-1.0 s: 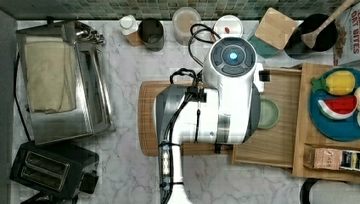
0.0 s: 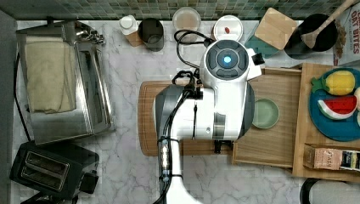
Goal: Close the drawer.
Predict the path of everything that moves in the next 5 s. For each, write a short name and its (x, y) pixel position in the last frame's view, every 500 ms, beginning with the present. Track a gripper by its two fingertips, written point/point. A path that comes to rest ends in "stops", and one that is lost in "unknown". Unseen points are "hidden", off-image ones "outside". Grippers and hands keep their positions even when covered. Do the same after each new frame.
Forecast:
wooden drawer with black handle: (264, 116) (264, 116) (264, 116) (264, 116) (264, 116) (268, 116) (274, 117) (280, 117) (287, 118) (296, 119) (305, 120)
small green bowl: (263, 113) (263, 113) (263, 113) (263, 113) (263, 113) (267, 114) (273, 114) (280, 115) (283, 116) hidden hidden
gripper: (218, 87)/(213, 84) (211, 92)/(207, 91) (206, 97)/(201, 96) (211, 103)/(207, 103) (210, 102)/(205, 103) (209, 99)/(205, 99) (217, 103)/(213, 103) (229, 105)/(225, 105) (244, 106)/(239, 107) (263, 109)/(258, 109) (273, 110)/(268, 110)

